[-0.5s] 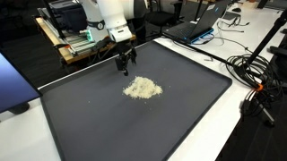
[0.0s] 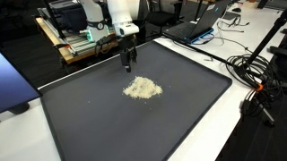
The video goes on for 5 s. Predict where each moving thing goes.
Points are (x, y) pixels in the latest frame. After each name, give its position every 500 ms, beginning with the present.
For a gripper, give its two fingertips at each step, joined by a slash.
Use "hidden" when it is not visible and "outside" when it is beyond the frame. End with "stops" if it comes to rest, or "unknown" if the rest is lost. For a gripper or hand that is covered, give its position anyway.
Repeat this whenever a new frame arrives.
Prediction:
gripper: (130, 72)/(135, 66) (133, 69)/(136, 64) (140, 65)/(141, 63) (147, 61)/(146, 61) (150, 59)/(149, 59) (149, 60)/(149, 62) (151, 60)/(151, 64) (155, 66)/(155, 67) (159, 73)/(157, 71) (165, 75)/(159, 72) (167, 75)/(158, 72)

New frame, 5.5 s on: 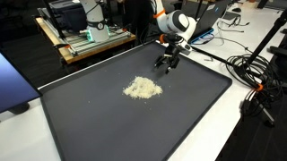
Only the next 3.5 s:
gripper: (166, 73)/(156, 71) (162, 73)/(152, 70) (161, 73)/(151, 70) (159, 72)/(151, 67) (155, 64)/(151, 57) (154, 55)/(155, 46) (144, 47)/(151, 37) (126, 40)/(140, 33)

